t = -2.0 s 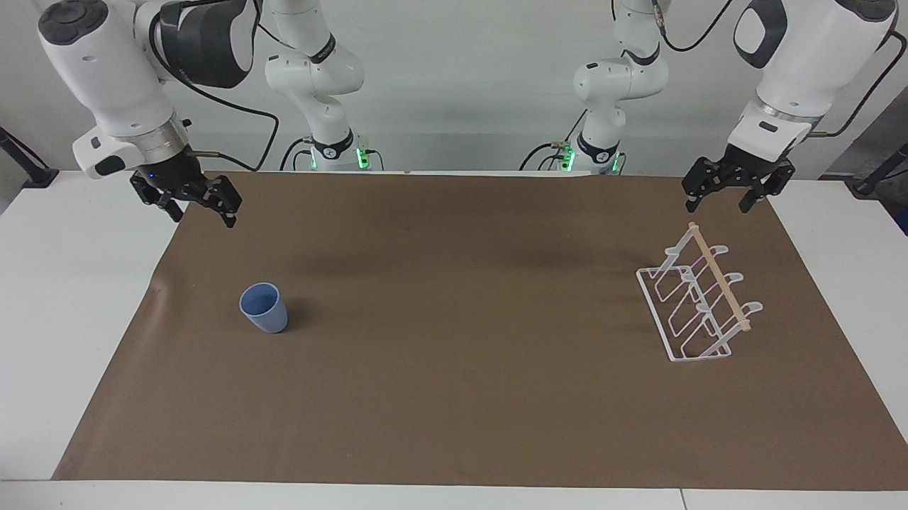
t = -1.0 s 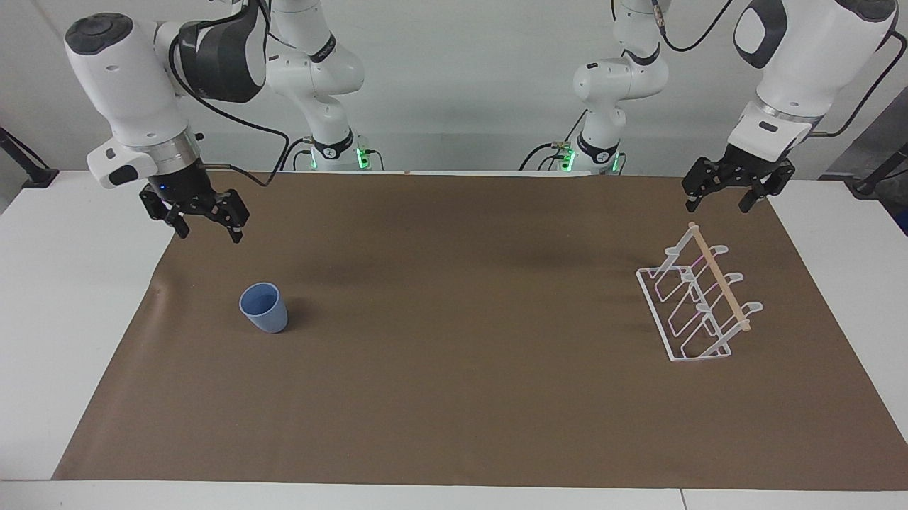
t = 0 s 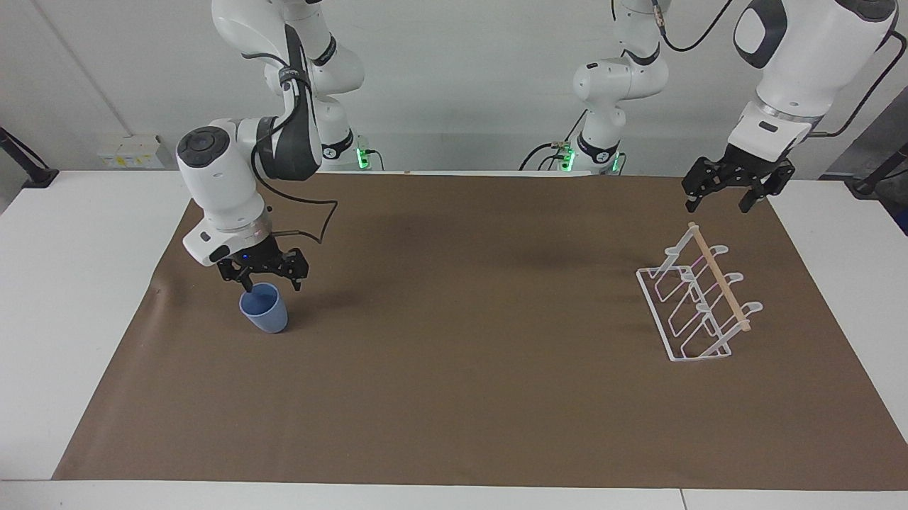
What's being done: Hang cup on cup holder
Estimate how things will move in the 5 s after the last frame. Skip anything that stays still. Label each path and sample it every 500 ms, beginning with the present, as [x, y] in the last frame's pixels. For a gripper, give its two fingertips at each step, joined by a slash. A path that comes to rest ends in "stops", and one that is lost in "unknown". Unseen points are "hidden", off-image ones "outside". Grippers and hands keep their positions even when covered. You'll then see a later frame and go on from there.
blue plastic cup: [264, 307] [264, 307] [264, 307] [264, 307] [265, 307] [265, 307] [263, 301] [254, 293] [243, 278] [238, 252] [258, 239]
robot's left gripper: [693, 208]/[743, 208] [693, 208]/[743, 208] [693, 208]/[743, 208] [693, 208]/[743, 208] [693, 208]/[743, 208] [693, 208]/[743, 208] [693, 208]/[743, 208] [694, 198]/[743, 198] [678, 185]/[720, 189] [653, 189]/[680, 184] [632, 202]/[633, 187]
robot's right gripper: [252, 289]/[296, 288] [257, 296]/[300, 294] [261, 308]/[304, 306] [271, 311]/[302, 310] [285, 312]/[287, 312] [284, 311]/[287, 311] [282, 304]/[285, 304] [274, 296]/[276, 296] [264, 279]/[267, 279] [261, 251]/[263, 251] [280, 235]/[283, 235]

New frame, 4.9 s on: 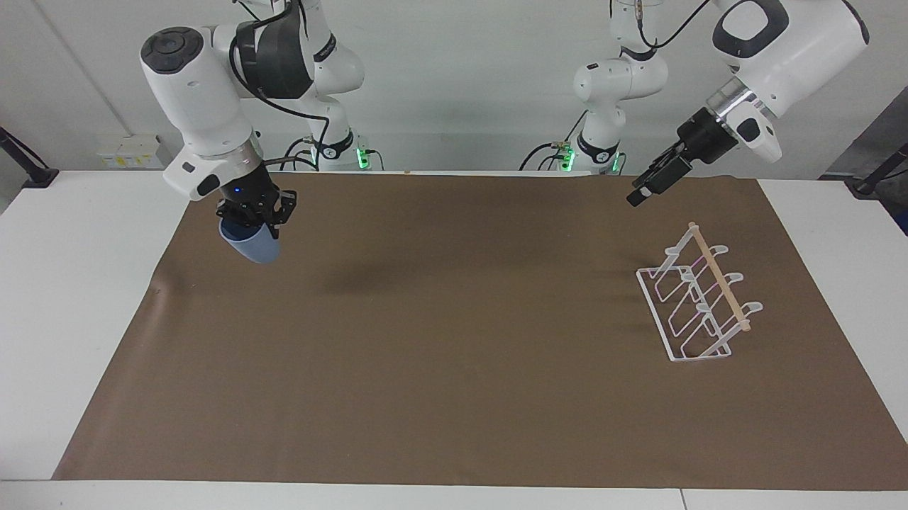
blue plastic cup: [250, 239] [308, 235] [363, 231] [418, 224] [468, 214] [483, 210] [489, 207] [488, 207] [490, 207] [505, 212] [535, 223]
robot's left gripper: [633, 202]/[638, 187] [610, 202]/[600, 181] [558, 192]/[550, 167] [526, 209]/[512, 180] [513, 220]/[495, 193] [515, 221]/[495, 196] [514, 224]/[497, 201] [510, 226]/[497, 208] [512, 227]/[498, 209] [520, 231]/[505, 213] [552, 244]/[535, 225]
robot's right gripper: [273, 236]/[275, 235] [328, 229]/[330, 228] [382, 222]/[384, 221] [435, 214]/[437, 212] [487, 201]/[489, 200] [496, 198]/[498, 197] [505, 195]/[506, 193] [503, 196]/[505, 195] [501, 198]/[507, 193] [484, 203]/[513, 178] [468, 214]/[505, 188]

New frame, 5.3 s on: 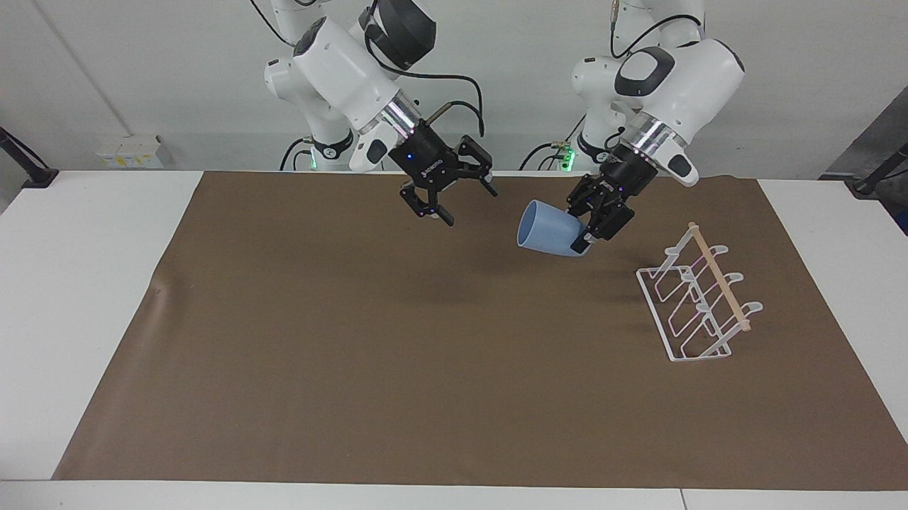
blue plastic cup: [552, 229] [602, 248] [677, 261] [733, 286] [739, 297] [736, 306] [721, 307] [709, 312] [688, 324] stops
robot's left gripper: [576, 250]/[562, 232] [624, 265]/[616, 249] [692, 272]/[699, 255] [744, 298]/[763, 278] [747, 312]/[770, 290] [740, 321]/[762, 300] [727, 322]/[750, 302] [721, 323]/[744, 303] [720, 323]/[750, 298] [697, 319]/[719, 295] [687, 292]/[708, 268]
robot's right gripper: [454, 222]/[494, 195] [398, 229]/[441, 203] [312, 216]/[361, 197] [239, 211]/[291, 201] [235, 209]/[286, 209] [233, 211]/[283, 212] stops

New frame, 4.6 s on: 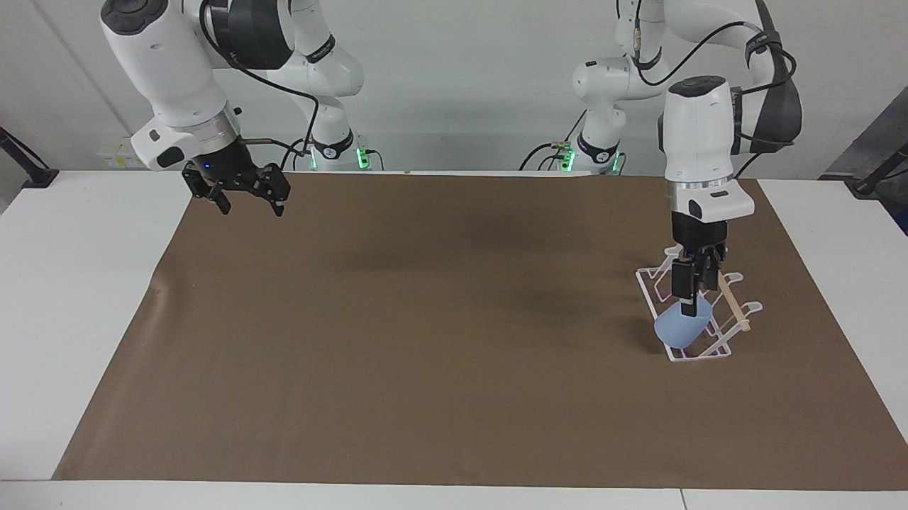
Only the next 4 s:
robot's left gripper: [692, 313]/[711, 289] [694, 275]/[718, 252] [696, 241]/[738, 227] [695, 199]/[746, 196] [691, 193]/[741, 190] [701, 192]/[750, 190] [688, 192]/[736, 194] stops

